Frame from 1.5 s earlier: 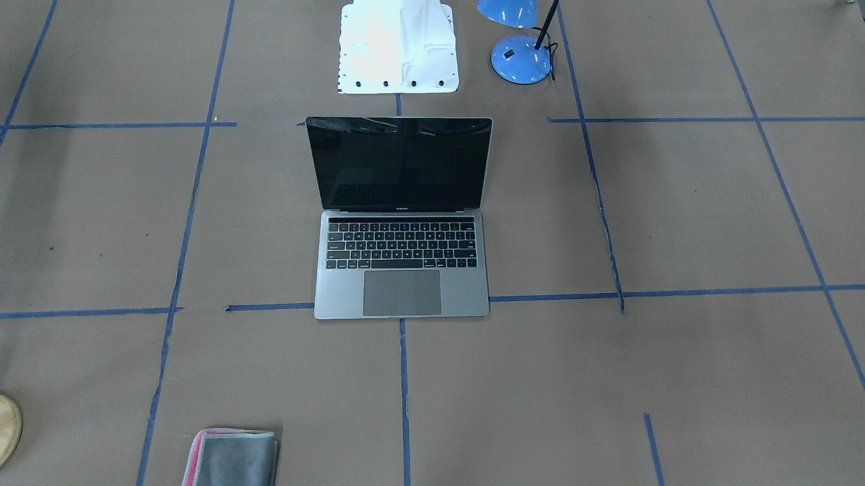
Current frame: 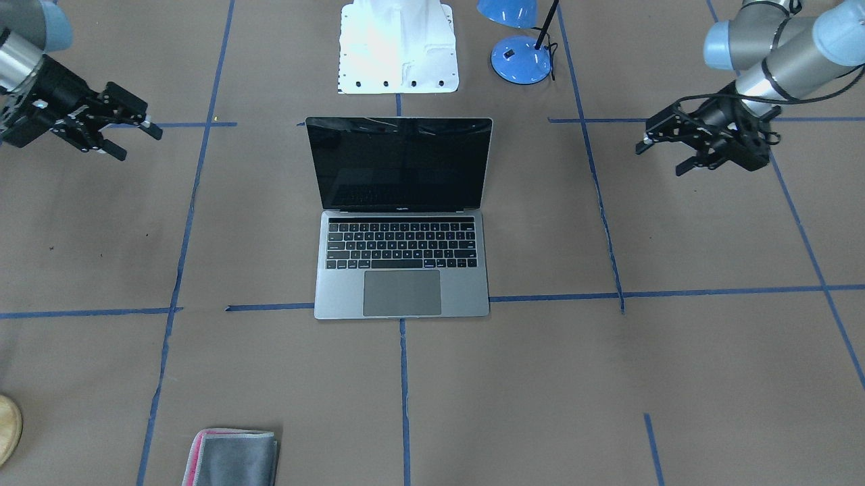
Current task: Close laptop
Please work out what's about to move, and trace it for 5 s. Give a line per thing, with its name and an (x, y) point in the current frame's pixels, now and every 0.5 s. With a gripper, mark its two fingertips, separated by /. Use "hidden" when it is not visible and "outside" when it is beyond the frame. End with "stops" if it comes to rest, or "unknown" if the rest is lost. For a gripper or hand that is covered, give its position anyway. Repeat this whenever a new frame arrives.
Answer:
grey laptop: (400, 217) (400, 217) (400, 217) (400, 217) (400, 217) (400, 217) (400, 222) (400, 227) (400, 234) (400, 243) (400, 251)
robot's left gripper: (640, 163)/(606, 142) (574, 151)/(542, 129) (508, 146)/(489, 134) (471, 141)/(471, 141) (463, 138)/(463, 138) (461, 135)/(461, 135) (466, 141)/(466, 140) (479, 154)/(478, 154) (479, 164)/(478, 164) (476, 175)/(476, 175) (473, 196)/(473, 196)
robot's right gripper: (196, 128)/(164, 150) (270, 99)/(240, 121) (323, 93)/(307, 104) (347, 97)/(346, 97) (351, 104)/(351, 104) (351, 118)/(351, 119) (346, 131)/(346, 131) (335, 145)/(335, 145) (335, 156)/(335, 156) (329, 170)/(329, 170) (333, 196)/(332, 196)

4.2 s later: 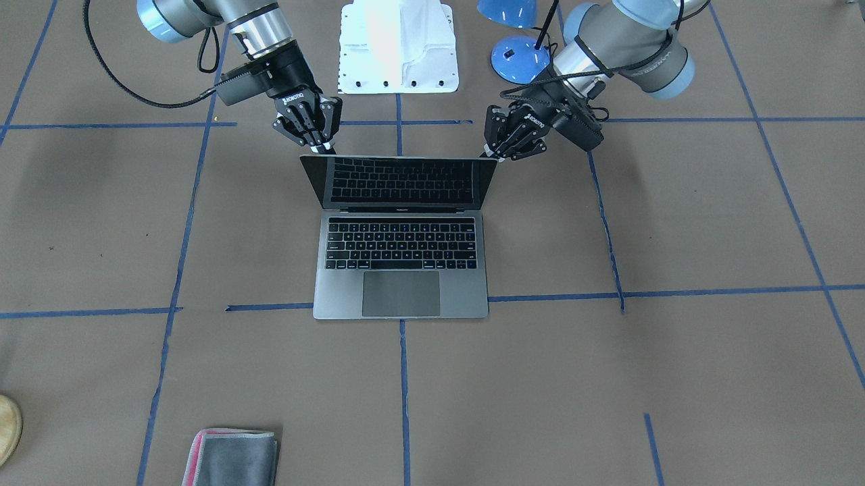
grey laptop: (400, 238) (400, 246) (400, 253) (401, 258) stops
robot's left gripper: (478, 167)/(478, 167) (475, 183)/(475, 183) (472, 203)/(472, 203) (470, 224)/(470, 224) (475, 270)/(475, 270) (483, 276)/(466, 275) (547, 255)/(506, 255) (648, 225)/(600, 224) (809, 206)/(753, 200) outside outside
robot's right gripper: (335, 160)/(335, 161) (331, 178)/(330, 178) (333, 211)/(332, 211) (335, 250)/(334, 250) (334, 272)/(334, 272) (346, 270)/(333, 268) (333, 255)/(289, 249) (249, 226)/(192, 225) (92, 208)/(28, 217) outside outside

